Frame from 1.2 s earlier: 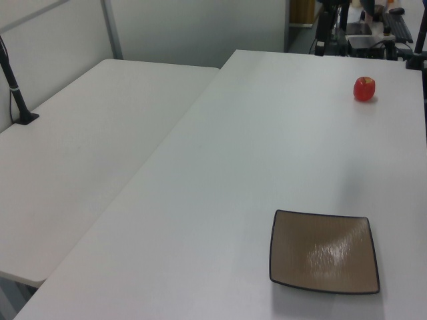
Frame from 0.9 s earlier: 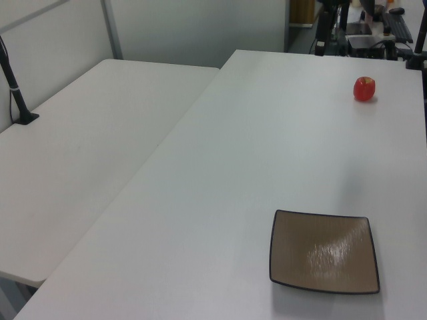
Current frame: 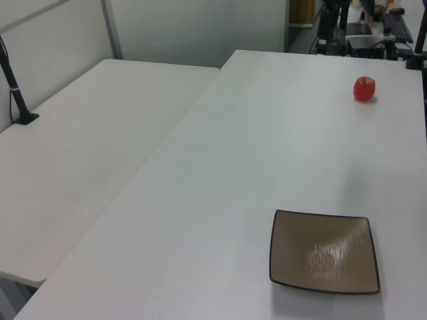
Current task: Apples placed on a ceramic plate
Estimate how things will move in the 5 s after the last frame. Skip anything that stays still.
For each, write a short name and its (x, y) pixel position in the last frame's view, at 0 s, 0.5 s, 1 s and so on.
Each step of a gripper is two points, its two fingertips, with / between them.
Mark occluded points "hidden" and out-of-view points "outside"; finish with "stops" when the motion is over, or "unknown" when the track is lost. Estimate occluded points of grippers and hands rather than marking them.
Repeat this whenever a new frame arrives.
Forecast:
red apple: (364, 89) (364, 89) (364, 89) (364, 89) (364, 89) (364, 89) (364, 89) (364, 89) (364, 88) (360, 77) (355, 53)
robot gripper: (321, 53)/(321, 37) (322, 51)/(322, 35) (335, 31)/(334, 19) (353, 31)/(350, 20) (356, 51)/(354, 39) (356, 72)/(353, 58) (360, 87)/(357, 72) (365, 94)/(362, 80) (367, 96)/(363, 84) (364, 85)/(361, 74) (359, 61)/(356, 50)

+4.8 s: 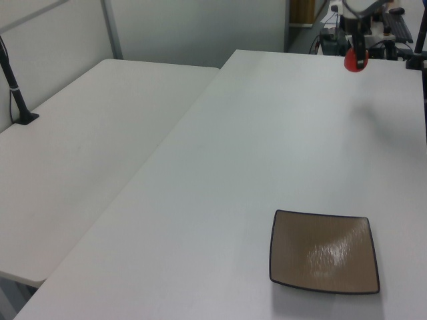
red apple: (356, 59) (351, 37) (350, 33) (343, 78) (330, 158) (318, 224) (320, 245) stops
robot gripper: (360, 68)/(357, 57) (357, 45)/(353, 34) (358, 42)/(352, 31) (354, 89)/(347, 75) (342, 172)/(335, 152) (329, 241)/(324, 218) (331, 262)/(325, 239) (331, 265)/(325, 240) (330, 240)/(324, 210) (335, 170)/(330, 143) (342, 95)/(340, 72)

